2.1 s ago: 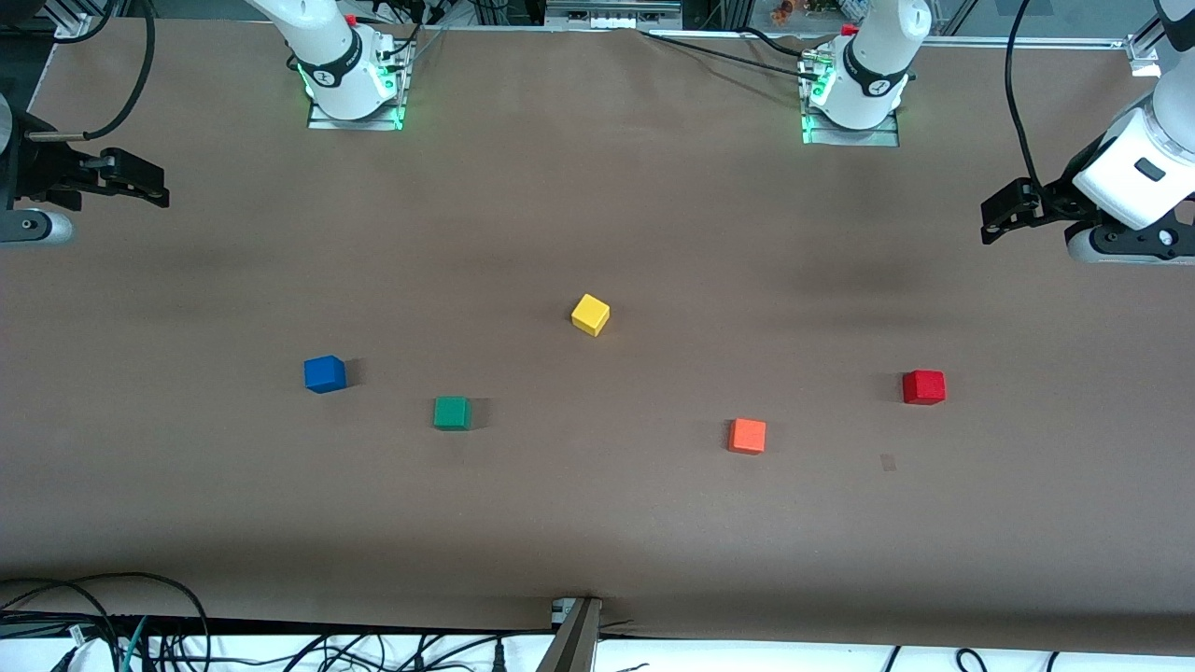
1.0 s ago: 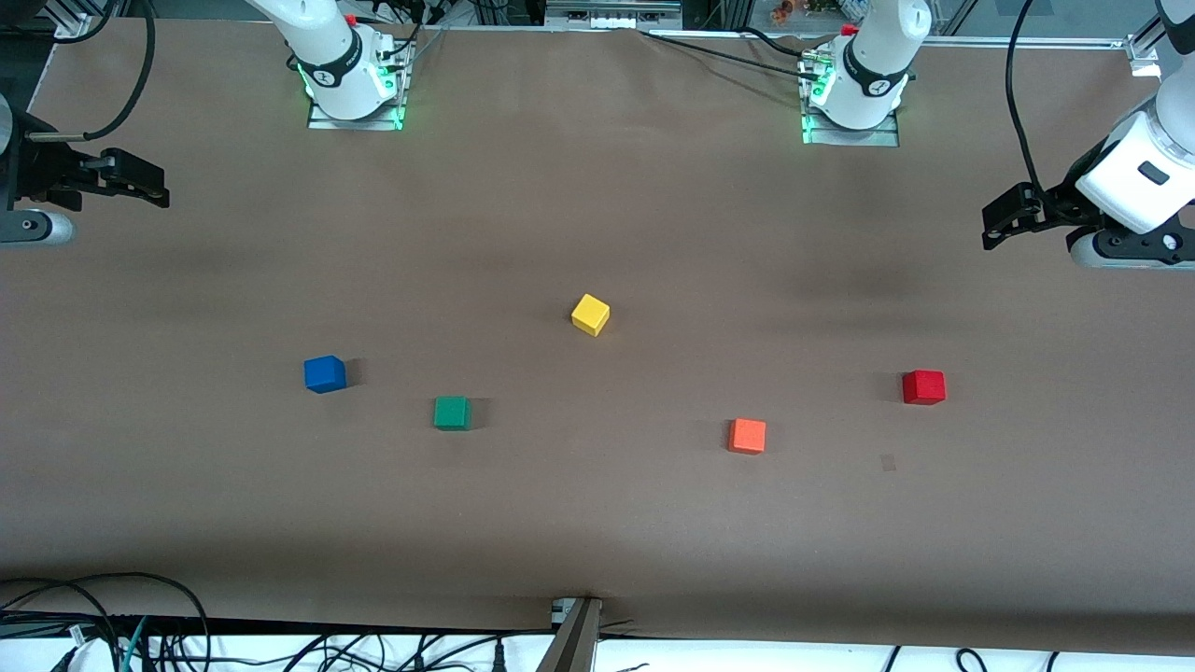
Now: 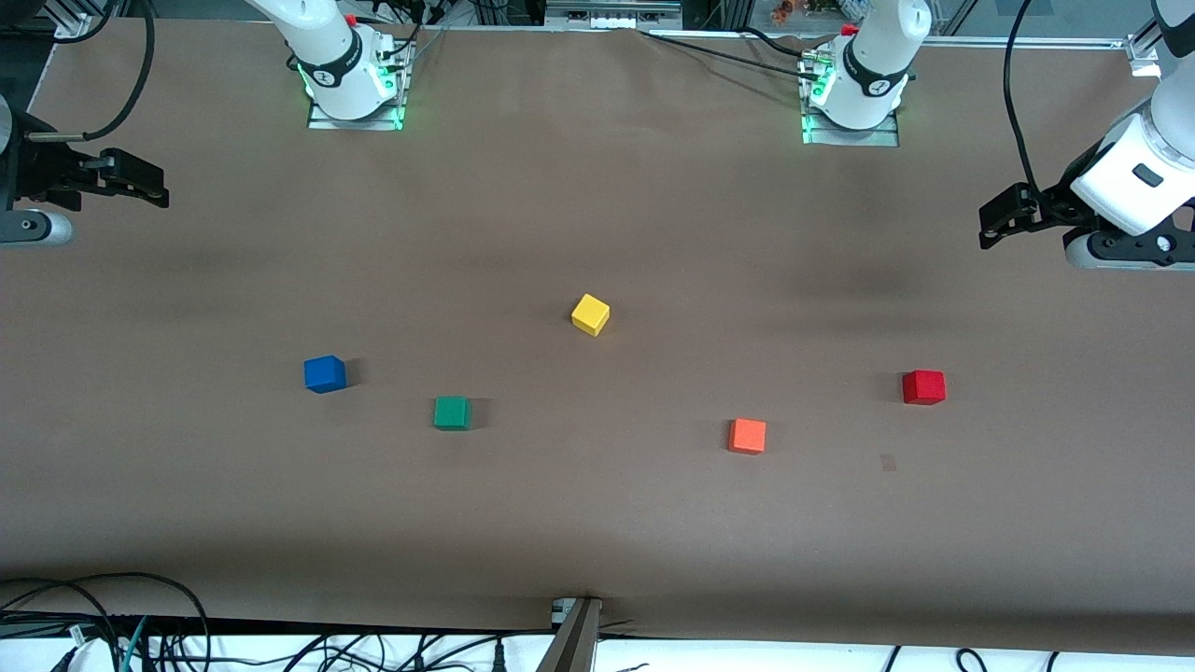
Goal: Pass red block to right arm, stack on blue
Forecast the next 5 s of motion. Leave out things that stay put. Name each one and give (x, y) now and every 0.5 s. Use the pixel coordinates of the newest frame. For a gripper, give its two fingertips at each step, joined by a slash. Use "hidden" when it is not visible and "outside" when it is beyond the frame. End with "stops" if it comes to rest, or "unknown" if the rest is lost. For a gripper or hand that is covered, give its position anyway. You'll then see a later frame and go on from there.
robot's left gripper: (984, 241)/(1061, 244) (981, 245)/(1057, 248) (987, 247)/(1064, 249) (990, 247)/(1067, 249) (1030, 235)/(1114, 233) (1067, 212)/(1161, 210) (1125, 231)/outside (1177, 272)/outside (1137, 321)/(1171, 376) (1069, 345)/(1083, 398) (1007, 355)/(1016, 405)

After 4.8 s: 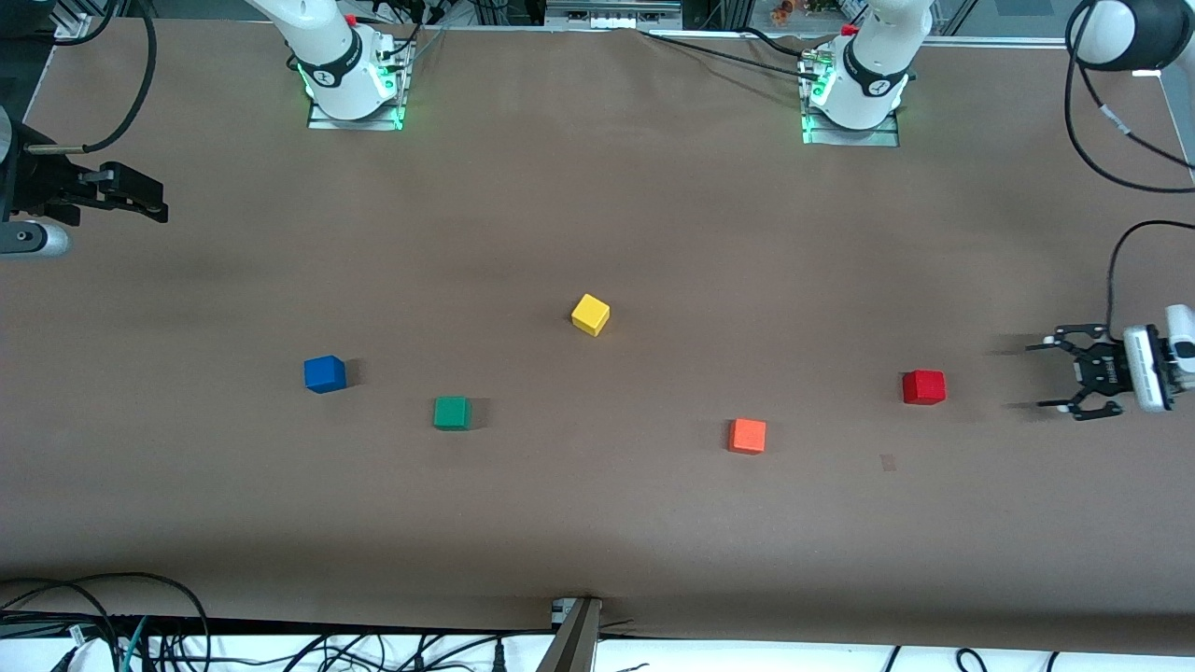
red block: (924, 386) (924, 386) (924, 386) (924, 386) (924, 386) (923, 385) (911, 391) (833, 367) (720, 351) (603, 353) (526, 340)
robot's left gripper: (1029, 352)/(1040, 403) (981, 358)/(988, 408) (954, 361)/(960, 409) (934, 363)/(940, 410) (923, 364)/(928, 411) (918, 374)/(921, 401) (909, 381)/(913, 409) (827, 351)/(823, 382) (722, 339)/(714, 372) (592, 338)/(589, 378) (521, 325)/(523, 368)

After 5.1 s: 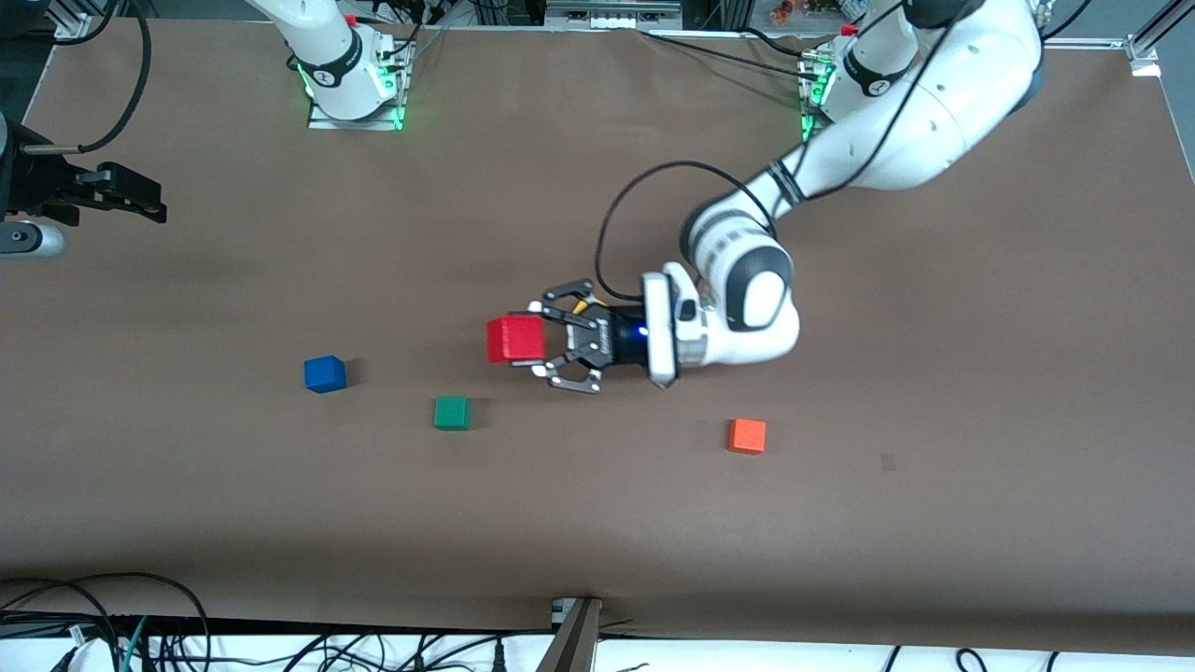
red block: (515, 338) (445, 305) (414, 280) (413, 280) (411, 280) (409, 277) (409, 276) (409, 277) (411, 278) (406, 280) (383, 296)
robot's left gripper: (510, 321)/(513, 363) (438, 287)/(444, 329) (407, 263)/(413, 307) (406, 263)/(413, 307) (406, 264)/(413, 308) (403, 260)/(410, 304) (402, 259)/(409, 303) (403, 260)/(409, 305) (403, 261)/(410, 306) (408, 256)/(418, 318) (440, 278)/(454, 349)
robot's right gripper: (80, 218)/(160, 215) (80, 218)/(159, 215) (96, 223)/(174, 218) (218, 243)/(273, 226) (293, 271)/(317, 250) (359, 286)/(383, 271) (383, 289)/(409, 277) (408, 283)/(432, 272) (414, 282)/(432, 274) (421, 279)/(439, 271) (375, 302)/(400, 294)

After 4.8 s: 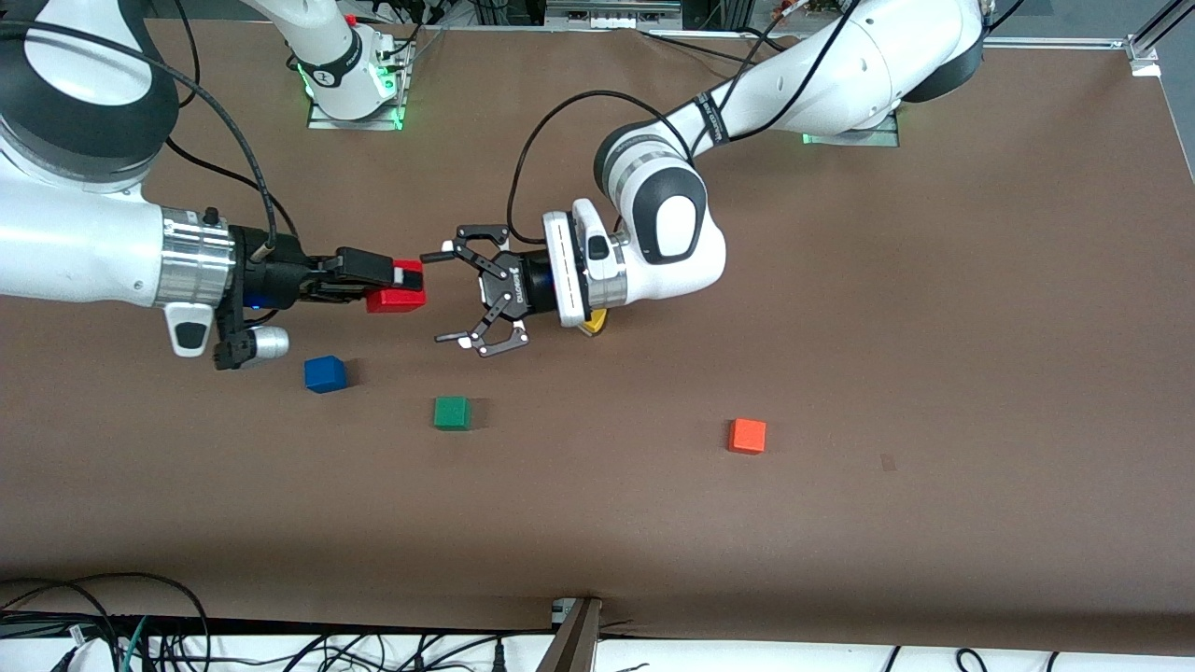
red block: (394, 286) (361, 318) (335, 346) (331, 357) (327, 367) (320, 367) (312, 366) stops
robot's left gripper: (424, 265)/(438, 338) (498, 323)/(514, 388) (632, 400)/(652, 464) (780, 416)/(791, 477) (867, 399)/(864, 457) (976, 365)/(976, 426) (1049, 294)/(1068, 363) (1017, 216)/(1073, 272) (981, 204)/(1058, 234) (1049, 247)/(1134, 265) (1033, 249)/(1113, 261)
robot's right gripper: (398, 291)/(420, 282) (338, 326)/(370, 320) (321, 357)/(358, 351) (322, 375)/(355, 370) (308, 370)/(341, 365) (300, 372)/(332, 366) (293, 372)/(324, 366) (295, 372)/(327, 366) (297, 372)/(328, 366) (267, 377)/(323, 366) (219, 346)/(284, 334)

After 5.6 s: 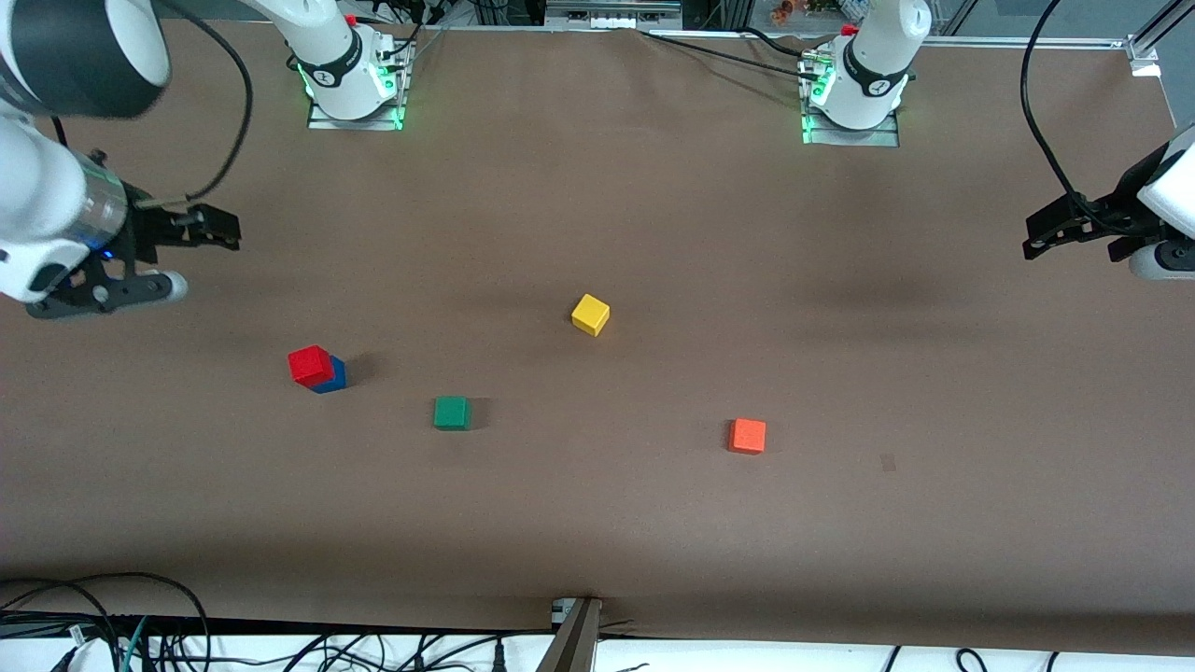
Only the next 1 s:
robot's right gripper: (157, 254)/(231, 242) (118, 185)/(200, 170) (102, 139)/(184, 125)

